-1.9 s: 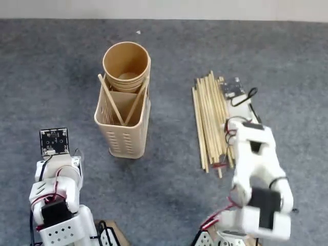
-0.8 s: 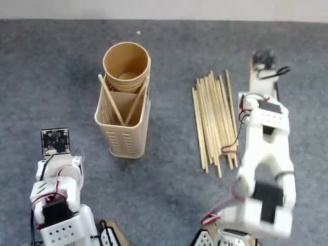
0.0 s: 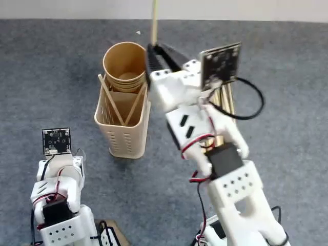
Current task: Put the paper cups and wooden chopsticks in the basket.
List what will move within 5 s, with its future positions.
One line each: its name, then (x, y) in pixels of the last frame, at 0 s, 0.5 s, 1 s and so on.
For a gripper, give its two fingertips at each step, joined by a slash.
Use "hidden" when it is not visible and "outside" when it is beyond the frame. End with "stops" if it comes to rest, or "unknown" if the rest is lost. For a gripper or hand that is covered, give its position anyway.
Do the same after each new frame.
wooden chopstick: (153, 44) (133, 53) (139, 90) (139, 101) (139, 110) stops
wooden chopstick: (232, 108) (232, 108) (232, 108) (232, 108) (232, 108) (231, 108) (231, 87) (220, 57) (137, 63) (117, 84) (114, 109)
wooden chopstick: (228, 113) (228, 113) (228, 113) (228, 113) (228, 113) (228, 112) (228, 95) (217, 70) (137, 76) (126, 96) (132, 120)
right gripper: (150, 45)/(156, 45) (129, 55)/(136, 53) (127, 60)/(153, 52) (183, 89)/(202, 84) (228, 113)/(241, 110) (227, 117)/(236, 115) (226, 96)/(233, 95) (214, 66)/(222, 65) (135, 77)/(143, 73) (141, 75)/(155, 71) (169, 71)/(189, 67)

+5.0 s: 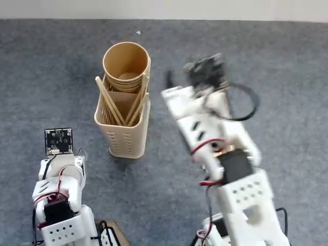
wooden chopstick: (220, 110) (220, 110) (222, 109) (225, 90) (203, 59) (195, 51) (212, 96) (201, 118) (194, 121) stops
wooden chopstick: (229, 120) (229, 120) (229, 118) (233, 97) (214, 66) (176, 64) (164, 66) stops
wooden chopstick: (225, 119) (225, 119) (226, 117) (231, 96) (211, 63) (227, 54) (232, 54) stops
wooden chopstick: (223, 125) (223, 125) (224, 124) (230, 109) (221, 93) (229, 146) (236, 167) (236, 170) (235, 173) stops
wooden chopstick: (205, 122) (205, 122) (205, 122) (205, 122) (205, 122) (205, 122) (205, 122) (201, 124) (195, 126) stops
wooden chopstick: (212, 128) (212, 128) (212, 128) (212, 128) (212, 128) (193, 131) (188, 132) stops
right gripper: (169, 71)/(189, 67) (215, 109)/(230, 104) (222, 117)/(230, 116) (227, 102)/(234, 100) (208, 74)/(217, 72) (194, 59)/(202, 58) (209, 96)/(216, 95) (206, 127)/(217, 121) (199, 138)/(210, 130) (204, 130)/(215, 123) (211, 119)/(223, 113)

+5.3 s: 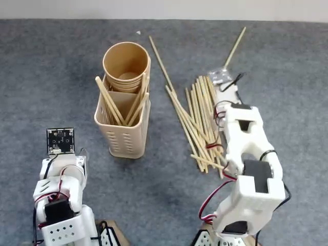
wooden chopstick: (220, 111) (220, 111) (218, 96) (179, 76) (131, 56) (125, 114) (132, 118) stops
wooden chopstick: (217, 115) (218, 114) (220, 112) (221, 111) (221, 111) (221, 111) (221, 111) (221, 111) (221, 111) (221, 104) (222, 70)
right gripper: (216, 112)/(227, 108) (217, 106)/(222, 104) (216, 98)/(221, 97) (177, 79)/(182, 78) (127, 59)/(134, 57) (130, 67)/(145, 60) (210, 91)/(227, 86) (213, 101)/(226, 96) (217, 110)/(226, 106) (219, 107)/(224, 105) (220, 83)/(225, 81)

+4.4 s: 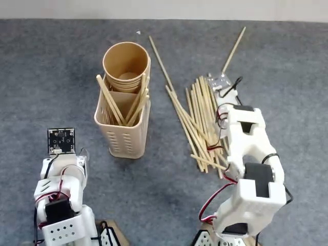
wooden chopstick: (221, 111) (222, 77) (192, 55) (144, 58) (140, 70) (137, 91) (131, 110) stops
wooden chopstick: (217, 115) (217, 115) (217, 115) (217, 115) (217, 115) (217, 115) (217, 115) (217, 115) (220, 104) (224, 89) (188, 65)
wooden chopstick: (213, 116) (213, 116) (213, 116) (213, 116) (213, 116) (213, 116) (213, 116) (213, 116) (217, 106) (222, 92) (186, 73)
right gripper: (219, 112)/(223, 110) (220, 87)/(225, 86) (189, 67)/(195, 66) (138, 64)/(146, 63) (139, 79)/(152, 73) (160, 89)/(180, 80) (188, 96)/(205, 90) (205, 111)/(217, 106) (213, 107)/(223, 104) (219, 100)/(226, 98) (184, 76)/(192, 75)

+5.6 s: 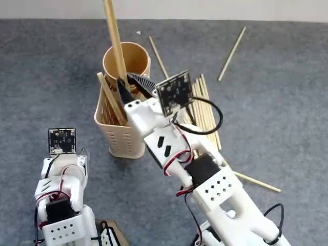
wooden chopstick: (194, 121) (194, 121) (194, 121) (194, 121) (194, 121) (193, 122) (193, 124) (199, 121) (204, 81) (179, 60) (124, 74)
wooden chopstick: (236, 173) (236, 173) (236, 173) (236, 173) (236, 173) (235, 174) (234, 177) stops
wooden chopstick: (121, 63) (124, 74) (107, 118) (107, 115) stops
wooden chopstick: (120, 71) (111, 95) (111, 106) stops
wooden chopstick: (192, 126) (192, 126) (192, 126) (192, 126) (192, 126) (192, 126) (194, 128) (202, 129) (208, 105) (213, 91) (213, 91)
wooden chopstick: (187, 132) (187, 132) (187, 132) (187, 132) (187, 132) (187, 132) (187, 132) (186, 133) (185, 136) (184, 140) (182, 142)
right gripper: (118, 78)/(128, 74) (117, 75)/(131, 66) (186, 72)/(202, 66) (200, 125)/(212, 117) (192, 137)/(201, 128) (192, 136)/(199, 128) (194, 135)/(199, 131) (198, 128)/(202, 124) (200, 84)/(207, 81) (174, 63)/(182, 61) (122, 76)/(131, 72)

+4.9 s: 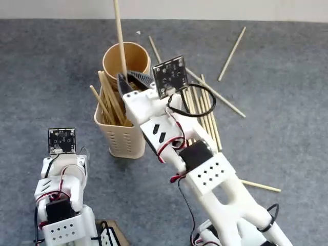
wooden chopstick: (124, 67) (122, 105) (109, 119) stops
wooden chopstick: (213, 91) (213, 91) (213, 91) (213, 91) (230, 91) (251, 90) (206, 79) (162, 69) (117, 59) (117, 60) (114, 72)
right gripper: (119, 74)/(128, 71) (134, 83)/(147, 76) (180, 111)/(192, 101) (208, 100)/(219, 92) (228, 94)/(236, 89) (247, 89)/(251, 87) (203, 81)/(208, 79) (159, 74)/(165, 71) (115, 66)/(122, 64) (114, 63)/(121, 61) (114, 63)/(124, 61)

